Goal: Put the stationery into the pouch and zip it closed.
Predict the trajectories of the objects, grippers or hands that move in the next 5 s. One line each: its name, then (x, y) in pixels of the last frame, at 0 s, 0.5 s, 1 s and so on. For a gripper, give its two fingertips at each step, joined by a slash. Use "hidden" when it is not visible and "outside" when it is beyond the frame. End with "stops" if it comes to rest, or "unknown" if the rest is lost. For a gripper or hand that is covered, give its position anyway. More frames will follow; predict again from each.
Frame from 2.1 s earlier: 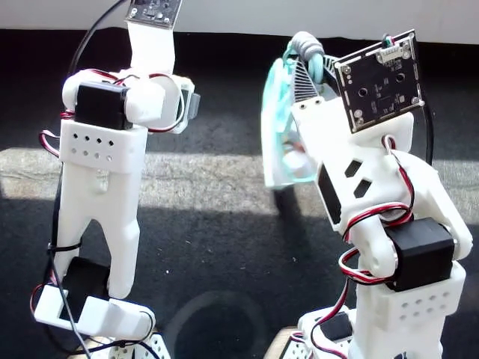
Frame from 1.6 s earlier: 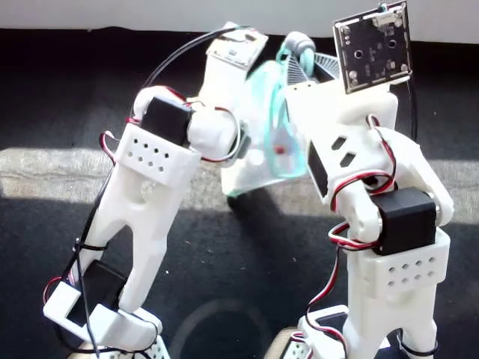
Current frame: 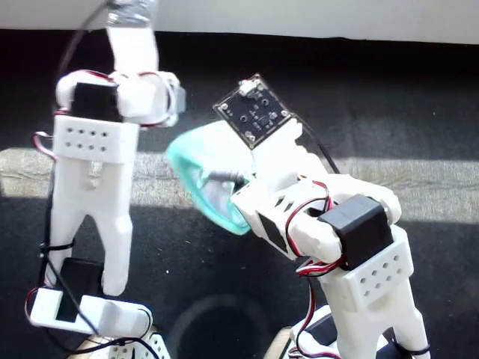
teal-trimmed translucent zipper pouch: (219, 175) (237, 171) (237, 160) (247, 149) (251, 148) (250, 138) (249, 143) (248, 147) (248, 150) (248, 152) (253, 142)
left gripper: (159, 123)/(172, 124) (149, 136)/(165, 142) (144, 132)/(176, 144) (105, 141)/(171, 140) (139, 142)/(207, 147) (174, 118)/(215, 128) (150, 114)/(194, 121) (126, 110)/(173, 114) (128, 114)/(174, 120) (169, 131)/(210, 148) (187, 112)/(222, 135)
right gripper: (238, 181)/(249, 174) (260, 148)/(273, 142) (269, 136)/(283, 129) (298, 120)/(312, 114) (299, 122)/(314, 115) (300, 122)/(314, 115) (300, 122)/(314, 115) (300, 122)/(314, 116) (300, 123)/(314, 117) (301, 125)/(314, 119) (305, 132)/(318, 125)

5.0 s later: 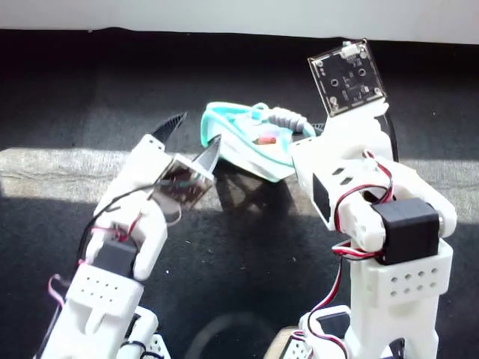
teal-trimmed translucent zipper pouch: (253, 142) (257, 143) (264, 150) (267, 162) (267, 174) (267, 185) (273, 164) (276, 151) (276, 151) (276, 151) (281, 147)
left gripper: (187, 112)/(222, 135) (180, 101)/(216, 124) (189, 108)/(225, 132) (212, 122)/(245, 150) (237, 134)/(267, 165) (263, 146)/(289, 180) (250, 152)/(280, 188) (240, 157)/(274, 191) (244, 156)/(279, 187) (246, 150)/(281, 178) (261, 141)/(279, 155)
right gripper: (305, 132)/(318, 125) (311, 133)/(325, 126) (320, 146)/(334, 139) (323, 156)/(337, 148) (322, 157)/(337, 150) (320, 158)/(337, 152) (314, 141)/(331, 135) (311, 131)/(327, 126) stops

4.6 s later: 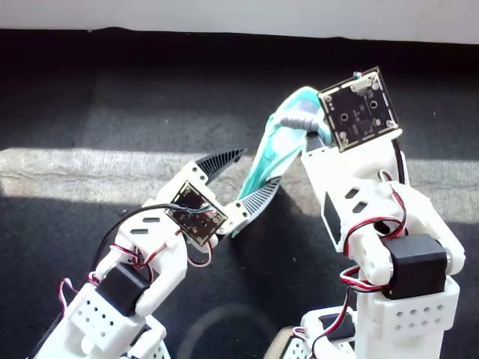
teal-trimmed translucent zipper pouch: (275, 151) (283, 145) (284, 144) (279, 141) (259, 143) (248, 144) (248, 143) (249, 142) (245, 144) stops
left gripper: (246, 149)/(281, 177) (265, 139)/(278, 149) (269, 138)/(278, 144) (260, 134)/(269, 141) (235, 137)/(244, 143) (222, 139)/(232, 144) (224, 137)/(234, 142) (225, 135)/(236, 140) (222, 136)/(231, 141) (222, 136)/(231, 141) (221, 143)/(229, 149)
right gripper: (311, 131)/(327, 126) (311, 134)/(327, 128) (311, 135)/(327, 129) (334, 124)/(348, 118) (355, 111)/(376, 110) (343, 113)/(371, 111) (308, 123)/(339, 118) (272, 133)/(308, 126) (241, 128)/(275, 119) (257, 123)/(273, 117) (254, 123)/(264, 118)

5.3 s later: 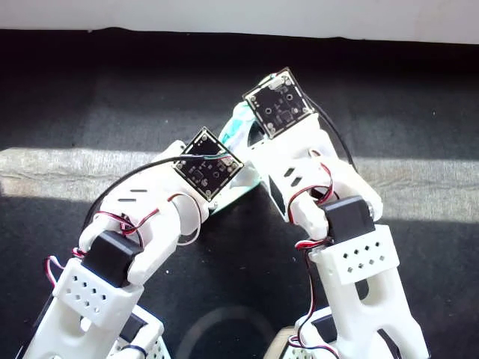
teal-trimmed translucent zipper pouch: (243, 145) (242, 145) (249, 146) (234, 151) (216, 155) (211, 159) (201, 165) (192, 167) stops
left gripper: (221, 144)/(229, 150) (218, 143)/(226, 149) (228, 153)/(237, 159) (210, 149)/(220, 154) (198, 156)/(208, 161) (193, 156)/(204, 161) (182, 161)/(192, 166) (172, 163)/(182, 168) stops
right gripper: (254, 123)/(265, 117) (244, 126)/(255, 120) (276, 123)/(287, 116) (277, 105)/(286, 98) (261, 89)/(271, 83) (262, 80)/(272, 73) (288, 83)/(306, 77) (327, 109)/(350, 106) (322, 121)/(352, 117) (243, 163)/(286, 144) (195, 159)/(233, 138)

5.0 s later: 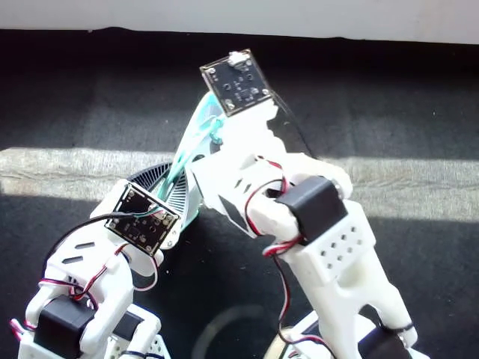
teal-trimmed translucent zipper pouch: (190, 168) (182, 171) (181, 171) (187, 166) (180, 171) (178, 171) (173, 172) (169, 173) (168, 175) (216, 156) (263, 137)
left gripper: (174, 162)/(184, 168) (166, 160)/(177, 164) (165, 159)/(175, 164) (173, 157)/(183, 162) (169, 152)/(180, 156) (169, 149)/(179, 153) (159, 149)/(170, 152) (151, 151)/(162, 154) (148, 156)/(159, 159) (149, 149)/(158, 151) (156, 120)/(162, 122)
right gripper: (195, 159)/(233, 138) (194, 149)/(213, 137) (212, 125)/(222, 117) (231, 101)/(239, 93) (217, 93)/(226, 87) (211, 88)/(220, 81) (193, 80)/(202, 73) (179, 78)/(188, 70) (174, 80)/(183, 72) (251, 95)/(261, 90) (332, 112)/(343, 109)

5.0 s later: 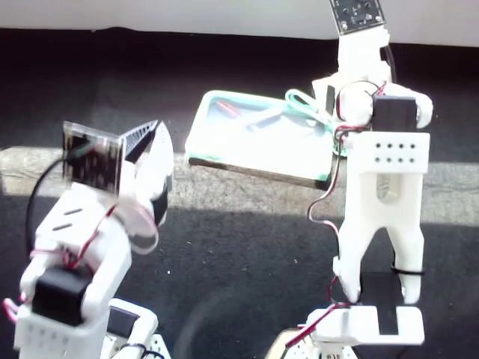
teal-trimmed translucent zipper pouch: (263, 137) (263, 137) (263, 137) (263, 137) (263, 138) (258, 125) (271, 138) (279, 145) (279, 143) (249, 130) (243, 148)
left gripper: (156, 120)/(162, 122) (152, 128)/(161, 130) (144, 132)/(155, 132) (144, 132)/(155, 132) (147, 138)/(159, 138) (147, 138)/(159, 138) (147, 132)/(158, 132) (161, 127)/(172, 128) (200, 124)/(210, 127) (166, 90)/(174, 91) (156, 60)/(163, 60)
right gripper: (332, 112)/(343, 109) (337, 120)/(348, 118) (339, 124)/(350, 123) (341, 114)/(352, 113) (341, 88)/(353, 86) (312, 38)/(325, 33) (289, 22)/(305, 17) (272, 10)/(290, 6) (266, 7)/(284, 3) (267, 24)/(284, 20) (265, 35)/(283, 31)

